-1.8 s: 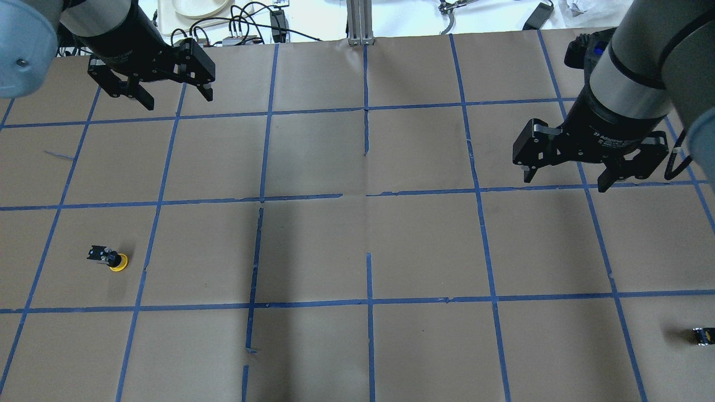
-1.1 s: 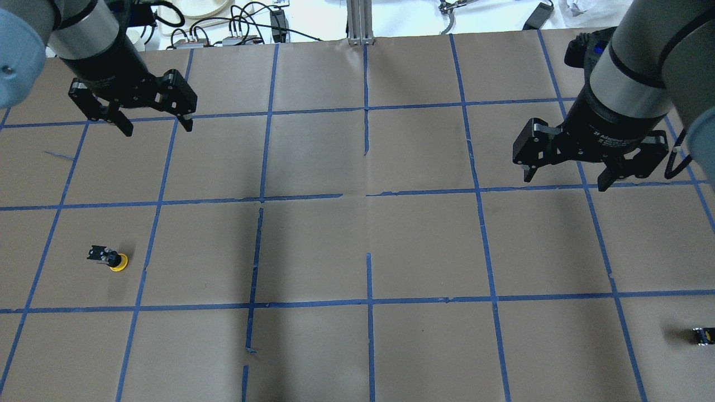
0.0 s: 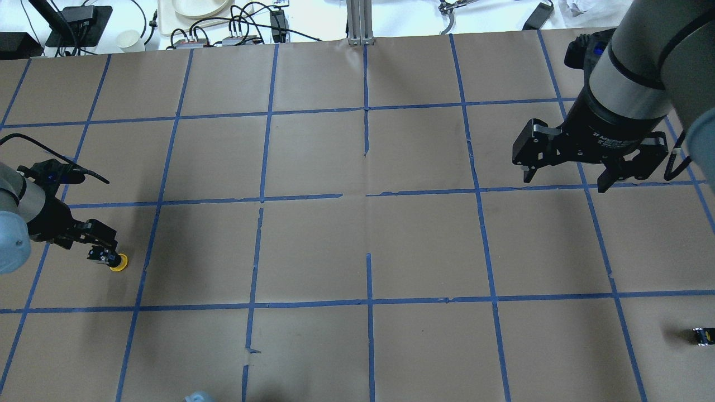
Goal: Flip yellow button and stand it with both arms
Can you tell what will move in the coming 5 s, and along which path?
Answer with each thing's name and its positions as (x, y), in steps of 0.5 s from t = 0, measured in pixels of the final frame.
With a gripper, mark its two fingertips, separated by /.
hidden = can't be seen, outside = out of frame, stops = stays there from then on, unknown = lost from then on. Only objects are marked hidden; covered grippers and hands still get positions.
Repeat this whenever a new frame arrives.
yellow push button: (108, 258) (108, 258) (108, 258) (108, 257) (120, 241) (152, 199) (215, 152) (285, 106) (328, 74) (333, 70) (339, 66)
robot's left gripper: (71, 244)/(112, 245) (80, 246)/(118, 251) (81, 248)/(119, 250) (90, 253)/(116, 254) (100, 246)/(117, 246) (129, 205)/(143, 200) (211, 141)/(221, 131) (273, 106)/(278, 90) (323, 84)/(321, 61) (334, 79)/(329, 51) (335, 77)/(329, 45)
robot's right gripper: (531, 177)/(599, 186) (531, 177)/(599, 186) (531, 178)/(599, 187) (531, 178)/(600, 187) (532, 178)/(600, 187) (531, 177)/(599, 186) (516, 157)/(578, 177) (479, 97)/(522, 145) (444, 39)/(462, 101) (424, 11)/(433, 76) (393, 26)/(404, 93)

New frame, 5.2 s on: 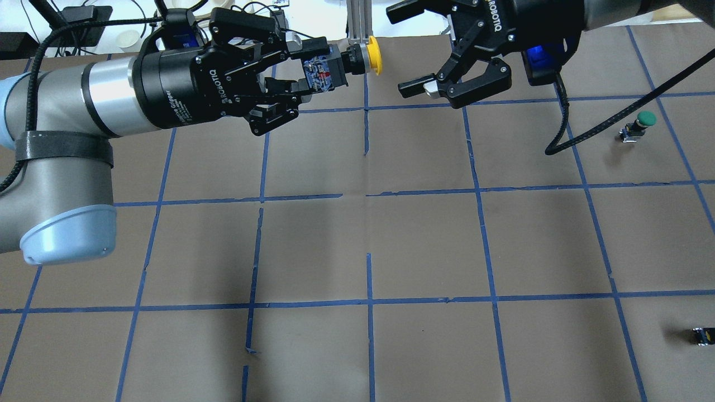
yellow push button: (341, 65) (342, 66) (343, 65) (343, 64) (354, 61) (431, 76) (529, 130) (626, 163) (676, 178) (691, 183) (688, 192)
robot's left gripper: (335, 78)/(330, 46) (337, 80)/(332, 48) (337, 80)/(332, 48) (337, 79)/(332, 48) (330, 97)/(318, 28) (325, 92)/(318, 23) (309, 80)/(333, 30) (281, 117)/(322, 84) (157, 128)/(213, 108) (125, 147)/(186, 135) (146, 146)/(203, 136)
robot's right gripper: (387, 23)/(398, 91) (362, 31)/(375, 100) (359, 39)/(369, 96) (356, 51)/(361, 82) (361, 49)/(366, 80) (438, 52)/(445, 82) (522, 116)/(541, 137) (642, 157)/(663, 163) (680, 171)/(696, 163) (698, 185)/(706, 170) (696, 199)/(698, 182)

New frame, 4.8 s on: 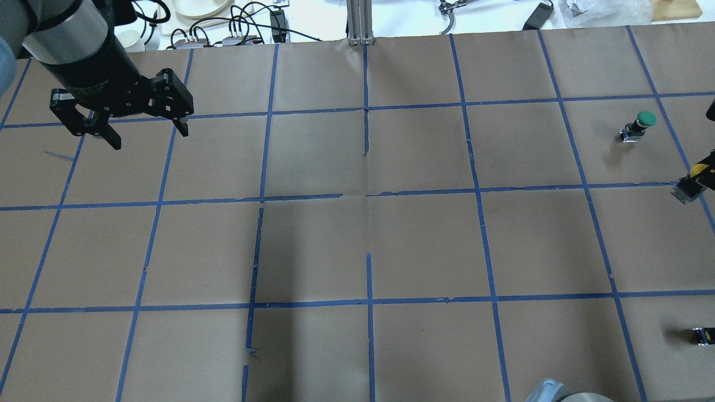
yellow push button: (692, 183) (684, 203) (680, 219) (673, 224) stops
robot's left gripper: (139, 148)/(197, 137) (150, 147)/(206, 139) (151, 147)/(206, 141) (147, 142)/(203, 137) (137, 135)/(195, 130) (132, 135)/(191, 129) (141, 143)/(199, 137) (140, 122)/(198, 116) (136, 119)/(195, 113) (133, 113)/(192, 107) (131, 111)/(191, 105)
robot's right gripper: (700, 191)/(706, 176) (693, 209)/(690, 192) (693, 226)/(686, 208) (687, 231)/(679, 213) (687, 232)/(677, 209) (694, 231)/(683, 192) (707, 210)/(712, 174) (687, 185)/outside (610, 150)/(668, 148) (520, 156)/(585, 162) (514, 164)/(580, 171)

